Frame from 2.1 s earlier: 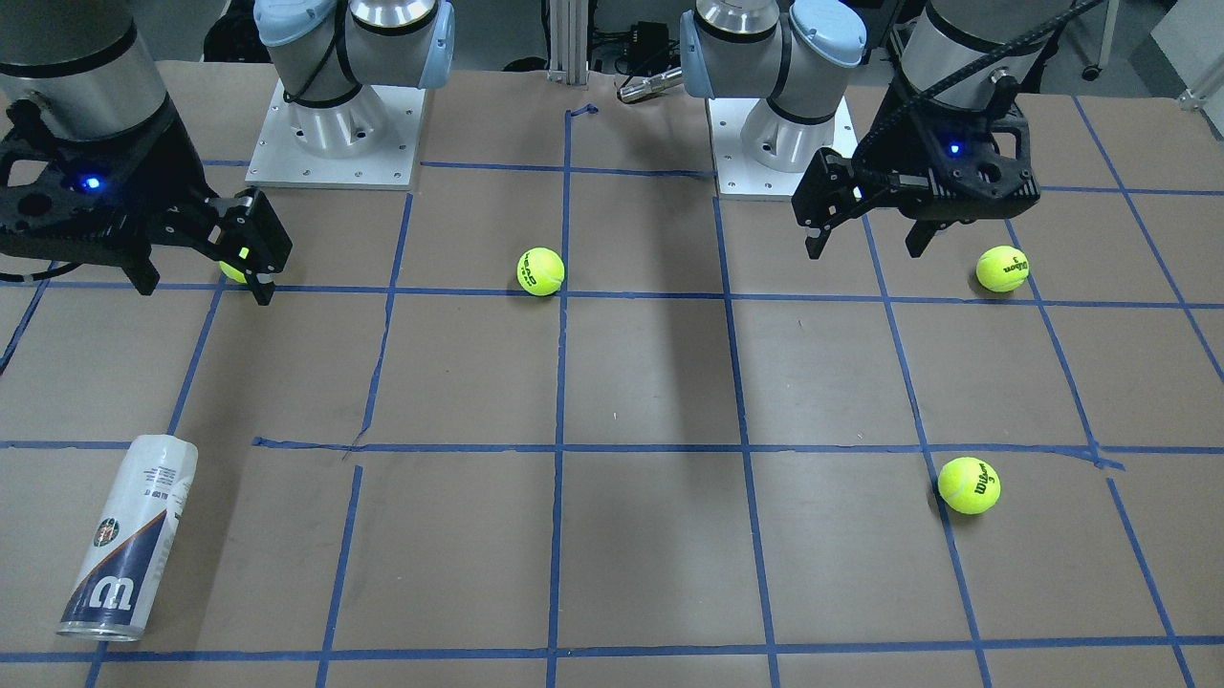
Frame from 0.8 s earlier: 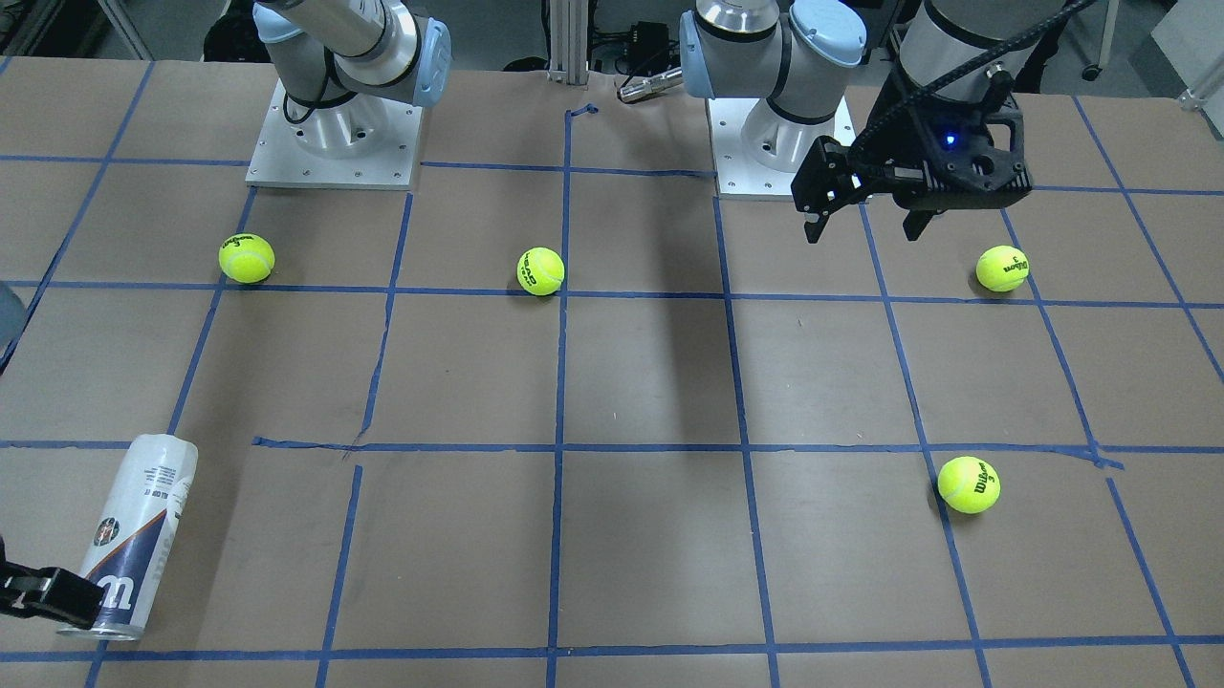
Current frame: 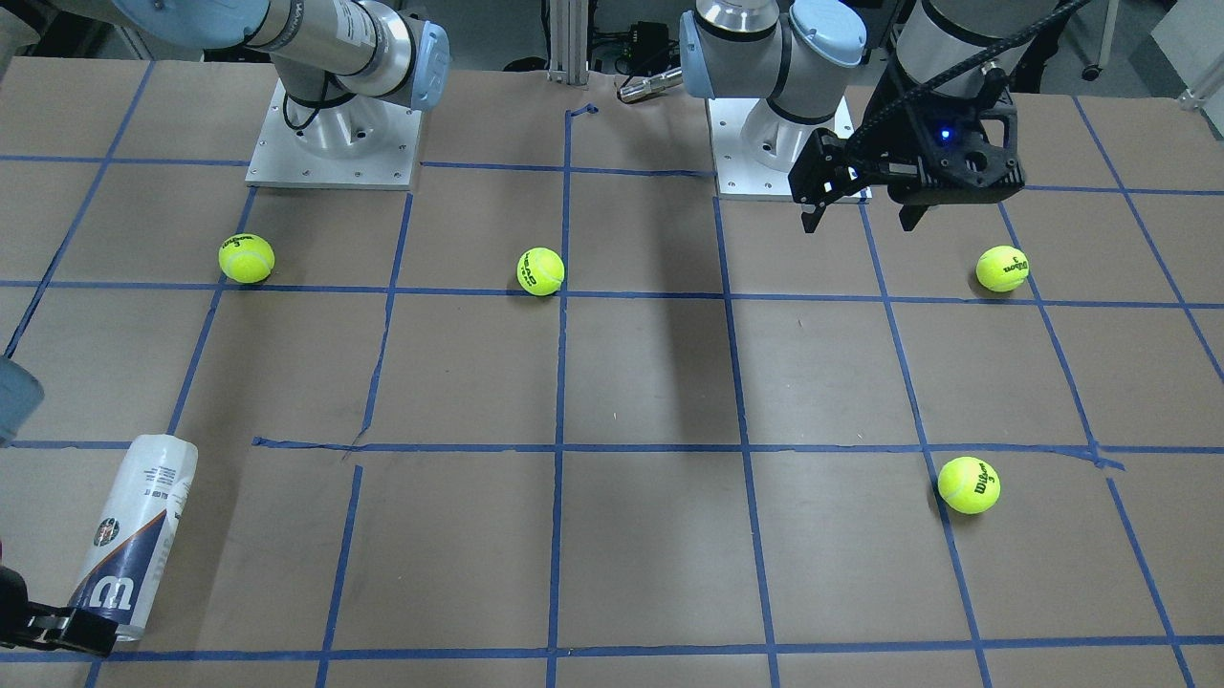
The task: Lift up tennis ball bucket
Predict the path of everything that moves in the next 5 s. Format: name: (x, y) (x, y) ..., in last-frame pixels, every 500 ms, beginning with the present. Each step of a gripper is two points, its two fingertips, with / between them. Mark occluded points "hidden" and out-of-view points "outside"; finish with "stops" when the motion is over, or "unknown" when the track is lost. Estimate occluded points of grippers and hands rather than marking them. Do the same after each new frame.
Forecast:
white tennis ball can: (130, 537) (130, 537) (131, 537) (150, 535) (189, 529) (334, 504) (478, 479) (603, 457) (605, 460) stops
robot's left gripper: (899, 226)/(810, 228) (899, 224)/(810, 227) (897, 223)/(809, 225) (899, 220)/(810, 223) (908, 220)/(819, 224) (940, 222)/(852, 231) (988, 227)/(902, 241) (993, 226)/(907, 242) (992, 226)/(907, 241) (991, 237)/(906, 251) (939, 335)/(863, 341)
robot's right gripper: (106, 646)/(21, 637) (133, 636)/(49, 636) (152, 624)/(74, 625) (140, 637)/(71, 638) (231, 619)/(150, 638) (487, 524)/(433, 580) (665, 437)/(663, 493) (696, 422)/(703, 470) (691, 416)/(689, 473) (587, 424)/(553, 496) (395, 389)/(311, 458)

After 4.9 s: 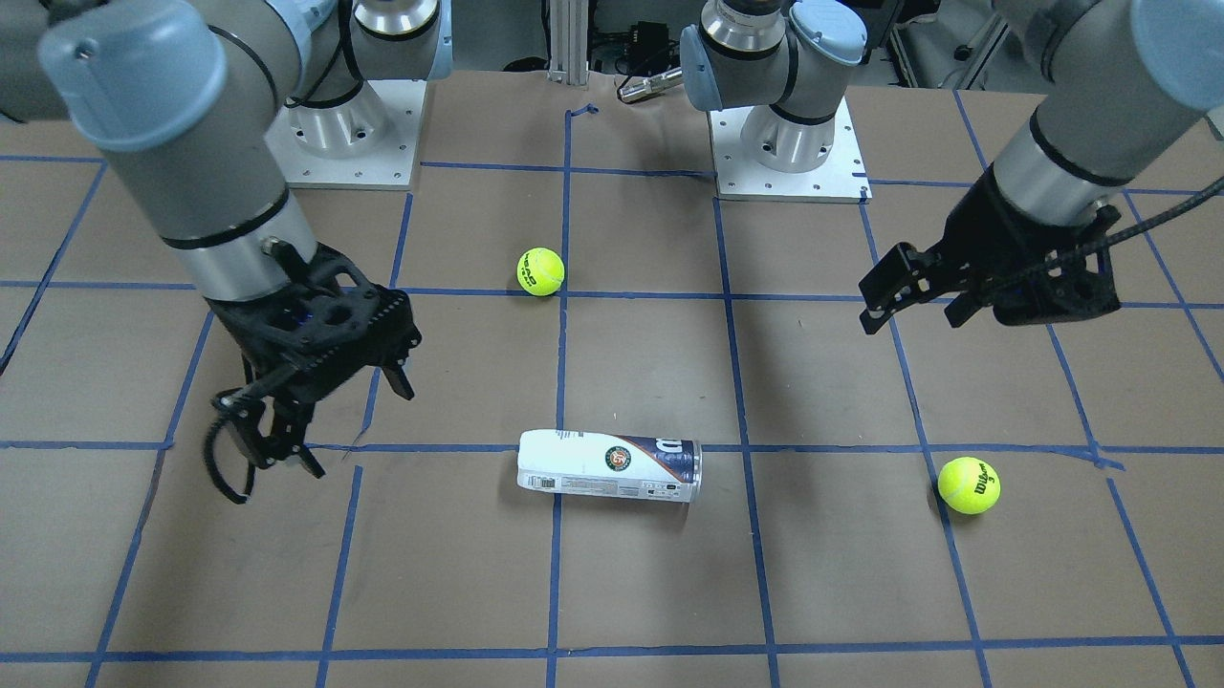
white tennis ball can: (608, 466) (608, 468) (608, 470) (608, 472) (608, 472) (609, 472) (618, 477) (627, 482) (666, 505) (724, 540) (731, 538)
robot's left gripper: (946, 318)/(869, 325) (856, 452)/(793, 452) (791, 511)/(739, 508) (739, 510)/(690, 509) (697, 497)/(649, 495) (692, 487)/(644, 486) (667, 471)/(636, 472) (644, 481)/(640, 483) (685, 532)/(683, 534) (729, 552)/(725, 553) (690, 517)/(686, 516)
robot's right gripper: (411, 396)/(331, 466) (341, 345)/(234, 395) (308, 271)/(194, 285) (299, 246)/(188, 243) (300, 246)/(191, 241) stops

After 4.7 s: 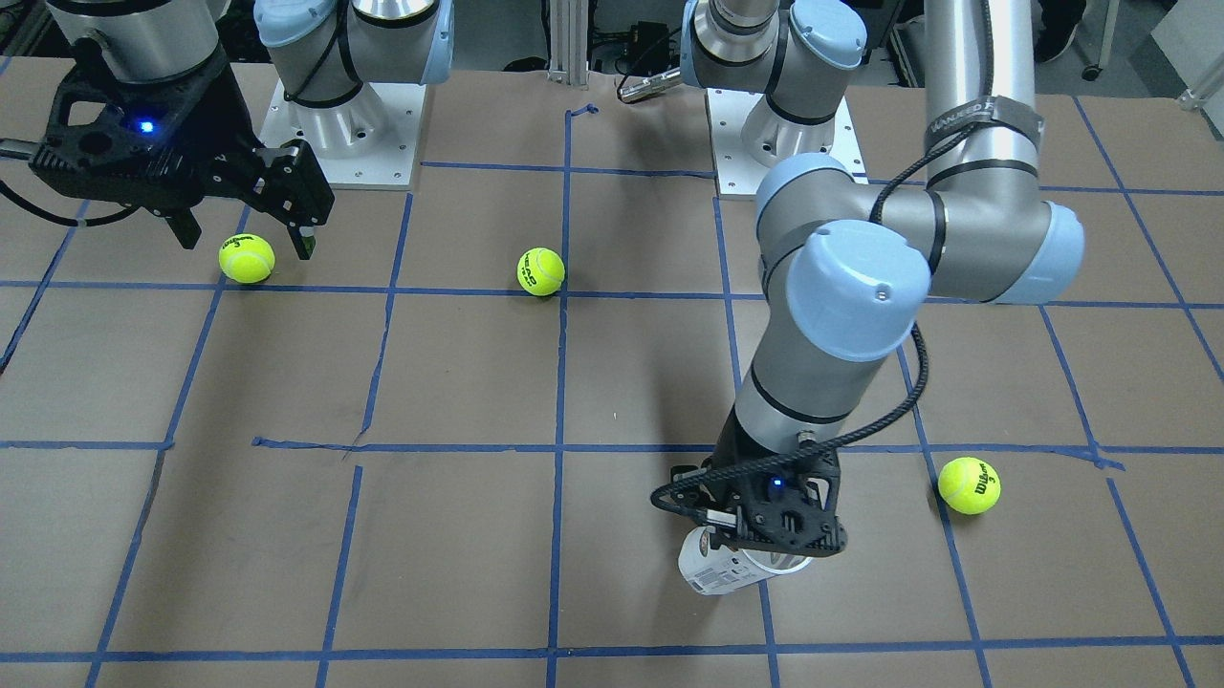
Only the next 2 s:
white tennis ball can: (744, 552) (724, 531) (704, 509) (704, 501) (708, 499)
robot's left gripper: (719, 543)/(715, 542) (684, 511)/(680, 510) (698, 509)/(656, 500) (743, 456)/(649, 437) (910, 365)/(807, 360)

